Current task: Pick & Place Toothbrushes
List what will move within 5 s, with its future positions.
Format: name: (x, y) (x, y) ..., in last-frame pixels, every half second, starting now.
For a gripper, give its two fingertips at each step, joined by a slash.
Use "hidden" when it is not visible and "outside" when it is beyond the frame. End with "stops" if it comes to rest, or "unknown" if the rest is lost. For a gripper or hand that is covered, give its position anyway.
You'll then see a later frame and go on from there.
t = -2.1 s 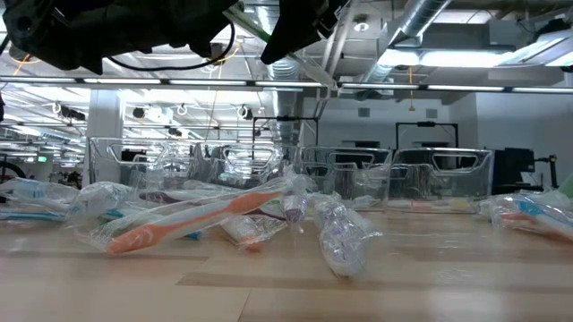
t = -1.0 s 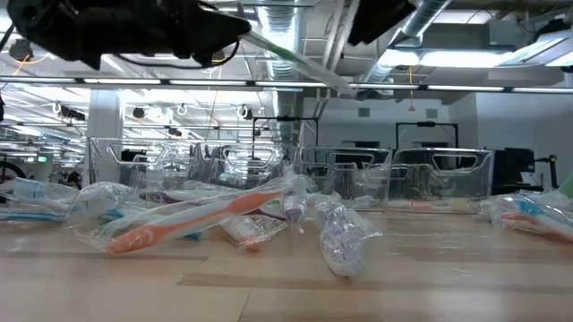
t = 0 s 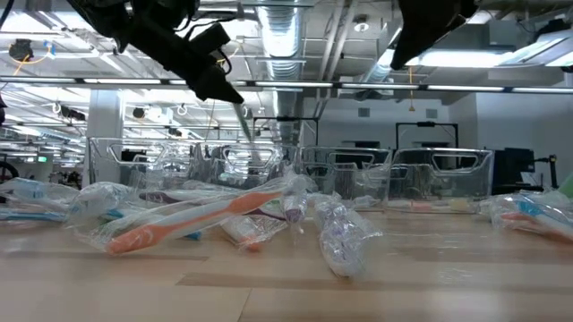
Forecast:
wrapped green toothbrush: (244, 125) (234, 147) (245, 159) (261, 177) stops
robot's left gripper: (241, 99)/(242, 100) (245, 122)/(247, 125) (243, 133)/(245, 136) (239, 133)/(245, 137) (251, 80)/(255, 81) (243, 66)/(245, 65) (244, 55)/(244, 54) (243, 47)/(242, 45) (238, 59)/(236, 57) (235, 65)/(233, 64) (235, 65)/(233, 63)
robot's right gripper: (392, 68)/(405, 61) (390, 76)/(403, 68) (390, 76)/(403, 68) (390, 75)/(403, 68) (390, 75)/(403, 67) (385, 74)/(399, 67) (388, 77)/(402, 71) (426, 98)/(434, 97) (500, 104)/(502, 102) (557, 138)/(555, 145) outside

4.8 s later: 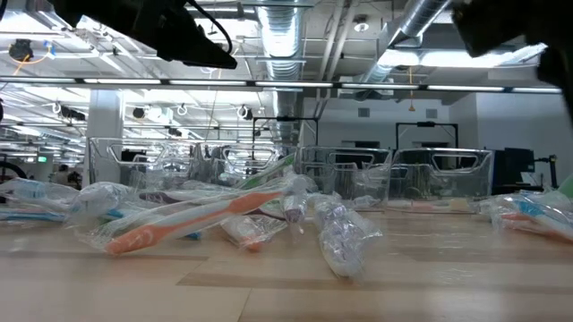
wrapped blue toothbrush: (543, 213) (543, 213) (543, 213) (541, 205) (535, 151) (491, 87) (408, 97) (348, 127) (341, 154) (345, 181) (347, 191)
wrapped orange toothbrush: (544, 225) (544, 225) (544, 225) (539, 224) (529, 221) stops
wrapped blue toothbrush: (524, 207) (524, 207) (524, 207) (503, 207) (470, 207) stops
wrapped green toothbrush: (546, 207) (546, 207) (546, 207) (536, 208) (520, 208) stops
robot's left gripper: (235, 65)/(233, 64) (235, 66)/(234, 63) (235, 66)/(234, 63) (235, 66)/(233, 63) (235, 67)/(234, 65) (235, 63)/(233, 59) (231, 50)/(224, 42) (223, 58)/(216, 48) (218, 51)/(208, 40) (215, 57)/(205, 46) (208, 63)/(198, 52)
robot's right gripper: outside outside outside outside outside (549, 81)/(549, 81) (383, 101)/(383, 101) (345, 136)/(345, 136) (342, 164)/(347, 164) (351, 103)/(359, 109) (394, 51)/(389, 66)

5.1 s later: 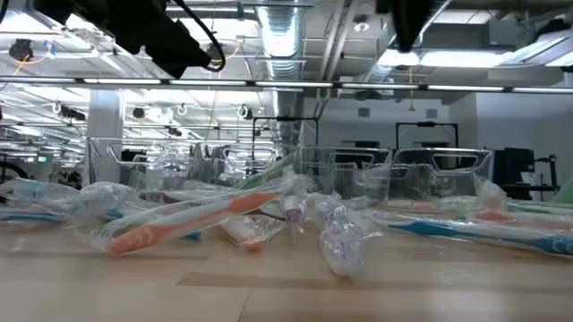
wrapped orange toothbrush: (527, 221) (527, 221) (527, 221) (527, 221) (527, 221) (527, 221) (525, 220) (523, 219) (497, 175) (465, 121) (439, 70)
wrapped blue toothbrush: (466, 207) (466, 207) (466, 207) (466, 207) (466, 207) (465, 207) (464, 207) (462, 207) (461, 188) (460, 163) (455, 148)
wrapped green toothbrush: (517, 208) (517, 208) (517, 208) (517, 208) (517, 208) (516, 208) (514, 208) (511, 208) (485, 209) (453, 210) (428, 211)
robot's right gripper: (411, 39)/(404, 54) (495, 9)/(480, 26) (565, 113)/(542, 111) outside/(558, 156) outside/(561, 210) outside/(553, 230) (551, 239)/(533, 230) (538, 235)/(533, 232) (543, 205)/(540, 205) (440, 111)/(438, 111) (395, 62)/(394, 62)

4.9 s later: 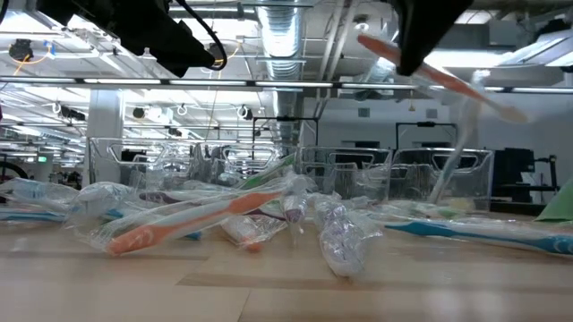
wrapped orange toothbrush: (439, 77) (440, 40) (441, 3) (432, 51) (423, 99) (424, 142) (428, 182) (431, 199) stops
wrapped blue toothbrush: (459, 143) (438, 168) (417, 192) (417, 192) (417, 192) (417, 192) (417, 192) (417, 192) (417, 192) (419, 195) (426, 208)
robot's left gripper: (211, 62)/(201, 52) (211, 62)/(201, 52) (211, 62)/(201, 52) (201, 83)/(190, 74) (203, 81)/(192, 73) (207, 74)/(197, 65) stops
robot's right gripper: (403, 74)/(402, 74) outside outside outside (400, 89)/(401, 89) (410, 154)/(413, 153) (406, 140)/(419, 140) (400, 95)/(406, 105) (405, 136)/(425, 147) (417, 200)/(439, 201) (419, 226)/(440, 222)

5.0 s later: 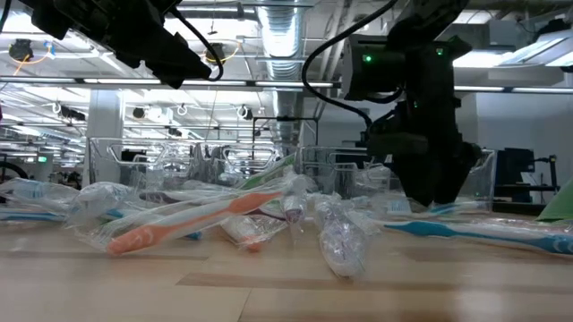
wrapped blue toothbrush: (426, 208) (428, 207) (424, 179) (404, 121) (372, 75) (334, 42) (301, 23) (286, 29) (285, 35) (285, 36) (290, 48)
wrapped green toothbrush: (424, 214) (423, 212) (418, 185) (396, 124) (355, 73) (318, 40) (288, 20) (274, 23) (271, 27) stops
robot's left gripper: (208, 73)/(197, 64) (208, 74)/(197, 64) (207, 74)/(197, 64) (203, 85)/(193, 76) (206, 79)/(196, 70) (230, 28)/(225, 18) (230, 8)/outside (233, 10)/outside (237, 17)/outside (244, 6)/outside outside
robot's right gripper: (419, 226)/(440, 222) (425, 224)/(426, 224) (422, 192)/(423, 192) (390, 112)/(390, 112) (370, 83)/(370, 83) (332, 52)/(332, 52) (293, 33)/(293, 33) (277, 39)/(278, 40) stops

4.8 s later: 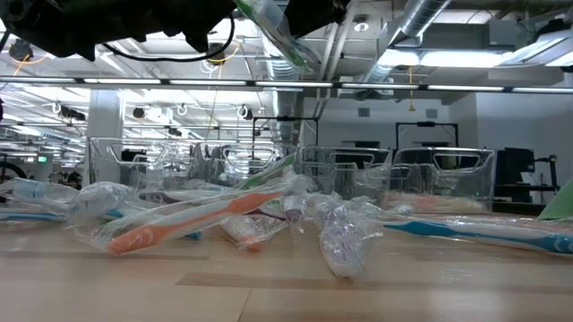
wrapped blue toothbrush: (285, 37) (297, 64) (342, 168) (356, 202) stops
wrapped green toothbrush: (270, 28) (266, 30) (267, 42) (268, 56) (262, 84) (256, 138) (260, 180) stops
robot's left gripper: outside outside outside (261, 46)/(261, 46) (258, 60)/(258, 60) (259, 121)/(259, 123) (259, 126)/(259, 133) (272, 117)/(271, 123) (237, 66)/(234, 64) (186, 66)/(179, 56) (142, 141)/(133, 139)
robot's right gripper: (276, 43)/(276, 43) (274, 41)/(278, 45) (308, 67)/(316, 73) (389, 80)/(397, 77) (386, 68)/(395, 63) (391, 88)/(399, 80) (395, 97)/(402, 88) (395, 97)/(402, 88) (395, 95)/(402, 86) (390, 94)/(398, 87) (387, 94)/(394, 86)

